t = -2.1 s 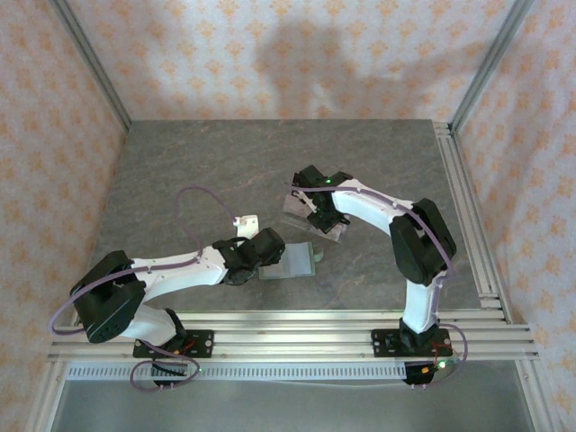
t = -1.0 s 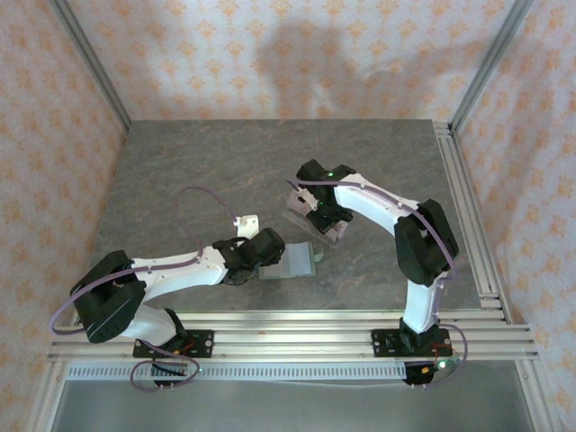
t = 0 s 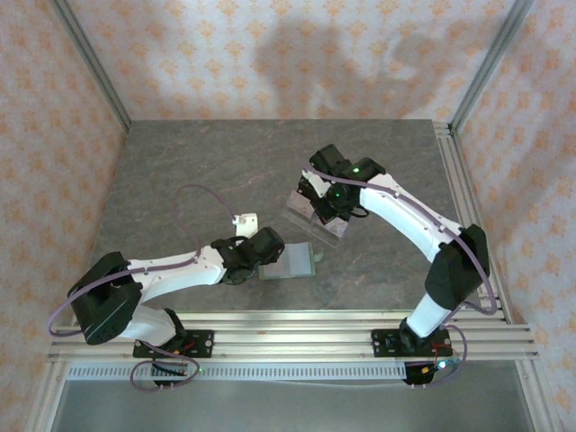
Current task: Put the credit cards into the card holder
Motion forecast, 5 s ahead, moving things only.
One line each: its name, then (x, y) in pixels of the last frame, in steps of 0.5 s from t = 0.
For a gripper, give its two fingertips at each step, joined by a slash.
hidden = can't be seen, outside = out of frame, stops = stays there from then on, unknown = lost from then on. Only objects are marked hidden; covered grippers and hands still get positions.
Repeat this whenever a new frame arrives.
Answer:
pale green card holder: (287, 261) (287, 261) (287, 261) (285, 261) (282, 261) (280, 261) (274, 263) stops
pale pink credit card: (325, 219) (310, 223) (301, 247) (296, 251) (292, 252) (290, 253) (289, 256) (291, 258) (287, 258) (283, 258) (279, 258)
robot's left gripper: (235, 245)/(268, 242) (233, 246)/(266, 246) (234, 254)/(266, 258) (234, 253)/(266, 257) (229, 258)/(262, 261) (227, 261)/(260, 263) (221, 260)/(253, 262) stops
robot's right gripper: (325, 211)/(325, 211) (315, 222)/(315, 222) (307, 247)/(307, 247) (302, 251)/(302, 251) (298, 250)/(298, 250) (297, 252)/(297, 252) (297, 255)/(297, 255) (300, 256)/(300, 256) (296, 257)/(296, 257) (290, 256)/(290, 256) (286, 256)/(286, 256)

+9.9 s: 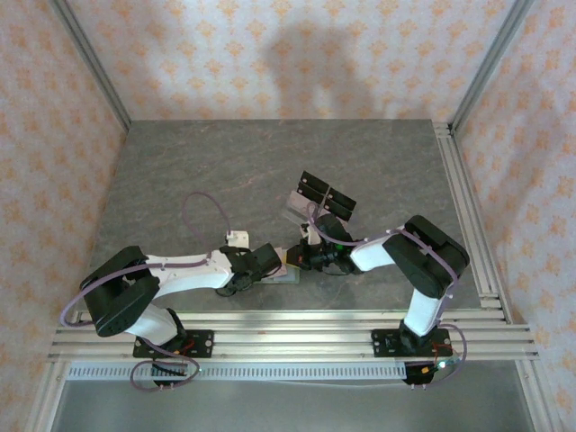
robot's left gripper: (216, 263)/(248, 263) (216, 263)/(248, 263) (216, 263)/(248, 263) (216, 263)/(248, 263) (213, 257)/(247, 256) (198, 266)/(231, 264) (200, 270)/(233, 267) stops

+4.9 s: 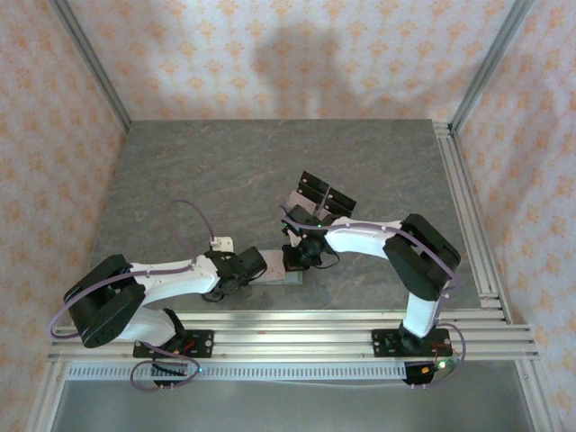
robot's right gripper: (288, 269)/(288, 269) (280, 268)/(280, 268) (275, 268)/(275, 268) (293, 268)/(293, 268) (295, 262)/(295, 262) (283, 265)/(283, 265) (283, 266)/(283, 266) (277, 265)/(277, 265) (273, 266)/(273, 266) (278, 259)/(278, 259) (280, 263)/(280, 263)

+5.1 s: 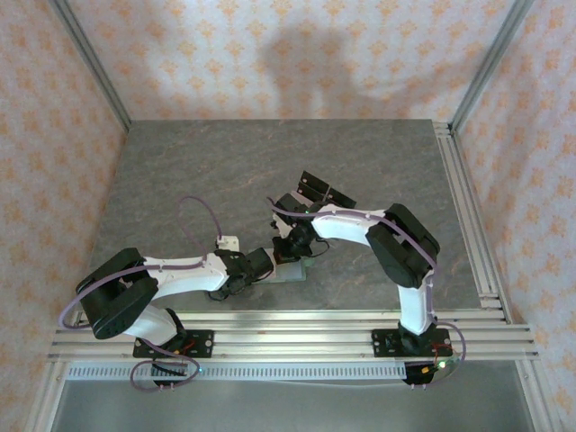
robot's left gripper: (206, 269)/(238, 269) (206, 269)/(238, 269) (206, 268)/(238, 268) (209, 265)/(241, 265) (228, 254)/(261, 253) (219, 267)/(252, 265) (216, 272)/(249, 270) (217, 272)/(249, 270) (210, 274)/(242, 270) stops
robot's right gripper: (279, 263)/(279, 263) (274, 263)/(274, 263) (284, 263)/(286, 263) (290, 263)/(296, 262) (291, 254)/(297, 254) (282, 267)/(289, 267) (278, 272)/(285, 272) (274, 271)/(282, 270) (283, 267)/(283, 267) stops

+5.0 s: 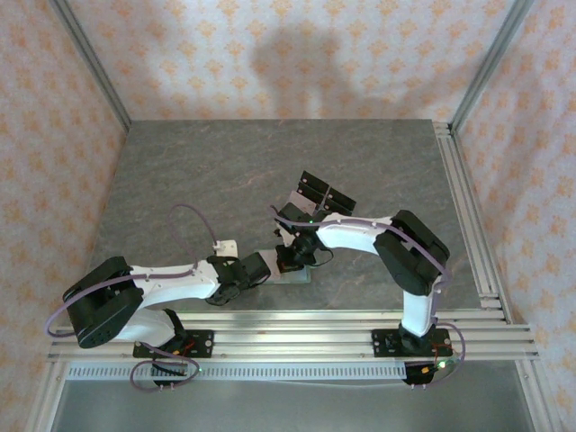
robot's left gripper: (211, 275)/(243, 271) (212, 275)/(244, 271) (212, 274)/(245, 271) (208, 274)/(241, 270) (217, 260)/(250, 257) (225, 262)/(257, 260) (225, 263)/(258, 261) (225, 264)/(257, 262) (226, 262)/(259, 260) (238, 269)/(270, 269) (241, 267)/(273, 268)
robot's right gripper: (282, 271)/(282, 271) (281, 272)/(281, 272) (278, 273)/(278, 273) (277, 264)/(282, 264) (290, 254)/(300, 252) (289, 254)/(300, 252) (290, 259)/(301, 257) (286, 262)/(296, 260) (280, 265)/(290, 264) stops

